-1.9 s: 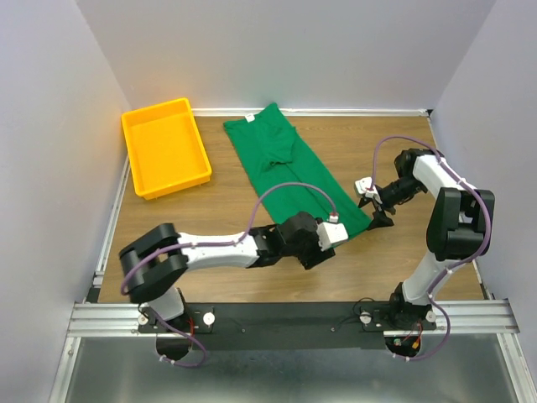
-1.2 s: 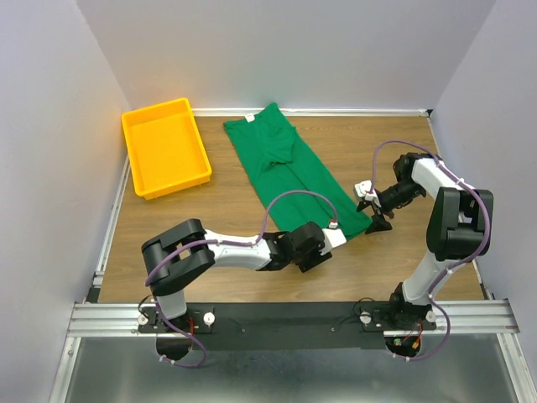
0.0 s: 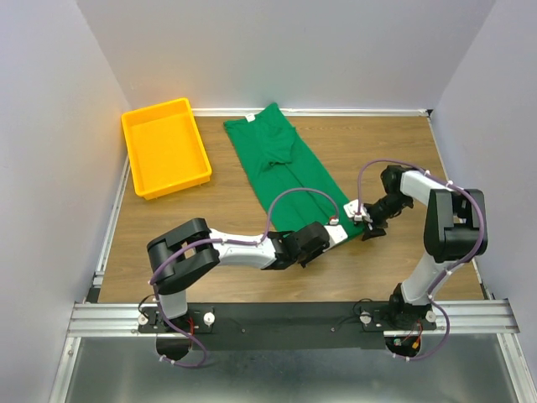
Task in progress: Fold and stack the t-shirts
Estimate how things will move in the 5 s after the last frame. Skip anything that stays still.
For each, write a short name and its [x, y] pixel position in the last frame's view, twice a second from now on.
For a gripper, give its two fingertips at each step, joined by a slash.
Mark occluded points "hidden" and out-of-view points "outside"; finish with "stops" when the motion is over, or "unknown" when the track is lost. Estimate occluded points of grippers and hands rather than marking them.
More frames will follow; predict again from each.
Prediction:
green t-shirt: [293, 178] [291, 178] [289, 176] [286, 170] [282, 163] [280, 159] stops
robot's left gripper: [310, 250]/[310, 250] [311, 253]/[311, 253] [313, 246]/[313, 246] [296, 213]/[296, 213] [278, 182]/[278, 182] [262, 163]/[262, 163] [260, 160]/[260, 160] [258, 159]/[258, 159] [236, 121]/[253, 130] [283, 196]/[290, 213] [279, 198]/[285, 209]
robot's right gripper: [362, 240]/[355, 226] [357, 230]/[357, 230] [351, 219]/[351, 219] [337, 187]/[337, 187] [310, 157]/[310, 157] [303, 145]/[303, 145] [303, 141]/[303, 141] [301, 141]/[301, 141] [302, 137]/[312, 125] [334, 176]/[330, 158] [334, 188]/[329, 171]

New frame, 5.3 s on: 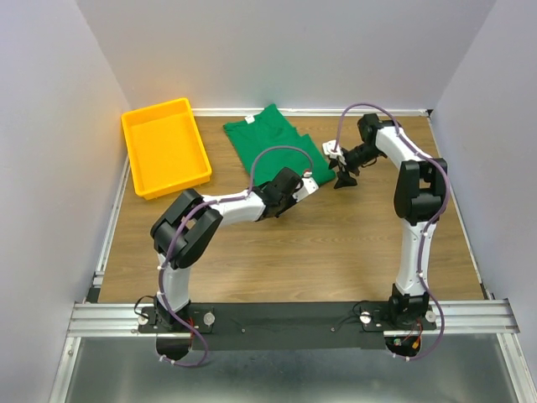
green t-shirt: [279, 157] [277, 157] [275, 158] [298, 177] [322, 205] [319, 181] [310, 157] [317, 190] [320, 213] [317, 185] [312, 179]
robot's left gripper: [276, 200]/[279, 205] [277, 205]/[277, 205] [280, 208]/[280, 208] [305, 236]/[305, 236] [314, 265]/[314, 265] [303, 207]/[303, 207] [302, 175]/[302, 175] [312, 234]/[312, 234] [316, 267]/[316, 267] [300, 176]/[300, 176] [288, 168]/[288, 168]
robot's right gripper: [333, 188]/[328, 171] [321, 186]/[317, 172] [323, 185]/[322, 183] [350, 219]/[350, 219] [366, 244]/[366, 244] [351, 185]/[351, 185] [344, 163]/[344, 163] [355, 222]/[355, 222] [363, 252]/[363, 252] [346, 168]/[346, 168] [329, 156]/[329, 156]

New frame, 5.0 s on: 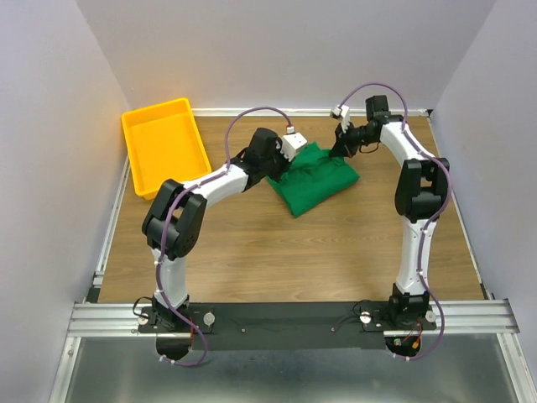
green t-shirt: [311, 179] [309, 178] [308, 175] [307, 174] [307, 174] [307, 173] [307, 171] [306, 167] [309, 163] stops
robot's left gripper: [287, 169]/[287, 169] [278, 169]/[278, 169] [276, 167]/[276, 167] [241, 121]/[260, 125] [288, 164]/[288, 164] [287, 176]/[287, 176] [272, 176]/[272, 176] [263, 167]/[263, 167] [262, 155]/[262, 155] [276, 144]/[276, 144] [278, 146]/[278, 146]
robot's right gripper: [329, 155]/[329, 155] [318, 152]/[318, 152] [318, 148]/[318, 147] [321, 138]/[331, 136] [310, 147]/[310, 147] [313, 147]/[313, 147] [314, 145]/[314, 145] [316, 141]/[318, 141] [323, 139]/[326, 139] [328, 134]/[332, 134] [321, 161]/[325, 163]

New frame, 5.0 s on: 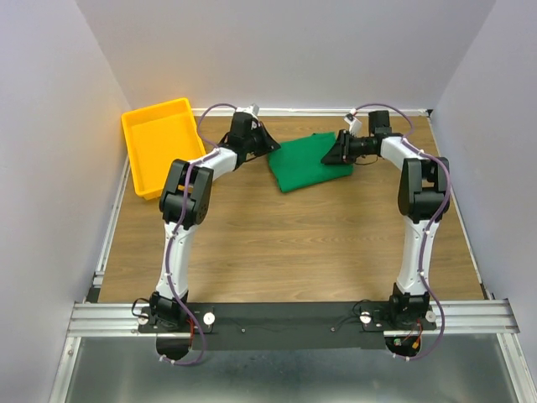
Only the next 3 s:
green t-shirt: [310, 162] [310, 162] [311, 162] [311, 162] [315, 162] [343, 164] [405, 166]
robot's left gripper: [278, 146]/[278, 146] [268, 149]/[268, 149] [260, 147]/[260, 147] [211, 77]/[220, 78] [193, 129]/[205, 130] [194, 143]/[205, 144] [198, 154]/[210, 156]
robot's right gripper: [322, 161]/[325, 163] [330, 165]/[334, 166] [338, 163]/[345, 165] [347, 155]/[364, 157] [342, 170]/[348, 172] [384, 168]/[384, 168] [433, 176]/[456, 176]

